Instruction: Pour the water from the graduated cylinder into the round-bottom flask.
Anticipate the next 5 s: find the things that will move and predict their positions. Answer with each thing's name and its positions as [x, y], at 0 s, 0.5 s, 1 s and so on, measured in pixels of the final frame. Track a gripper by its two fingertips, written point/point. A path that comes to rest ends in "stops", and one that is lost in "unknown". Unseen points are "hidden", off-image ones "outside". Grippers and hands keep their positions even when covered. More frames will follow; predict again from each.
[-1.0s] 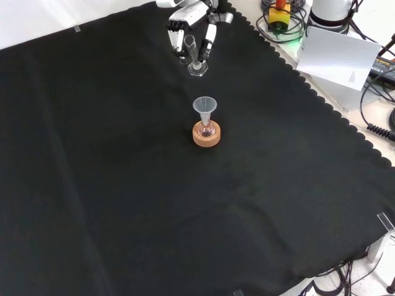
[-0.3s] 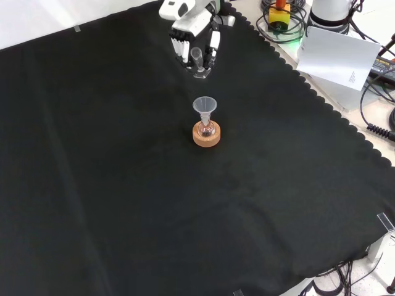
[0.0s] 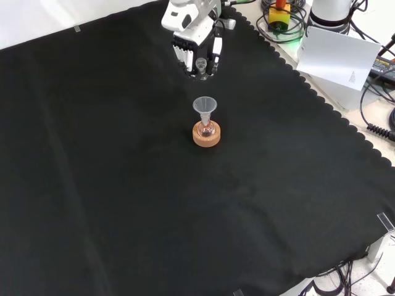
clear graduated cylinder: [202, 68] [202, 66] [204, 70] [205, 71] [205, 73] [204, 73] [202, 73] stops
white robot gripper: [193, 76]/[212, 73] [193, 79]/[212, 75] [194, 84]/[214, 76] [194, 85]/[214, 76] [194, 86]/[215, 76] [194, 86]/[214, 76] [192, 86]/[213, 75] stops

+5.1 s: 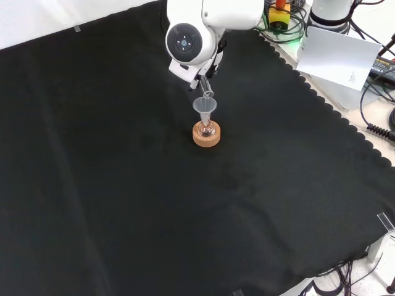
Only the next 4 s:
clear graduated cylinder: [203, 76] [204, 78] [203, 78] [203, 78] [203, 78] [202, 76] [201, 73] [198, 65] [202, 68]
white robot gripper: [192, 90]/[214, 75] [192, 91]/[214, 76] [192, 91]/[213, 76] [191, 90]/[213, 75] [191, 90]/[212, 74] [190, 88]/[212, 73] [189, 85]/[211, 71] [187, 79]/[209, 67] [191, 81]/[211, 72]

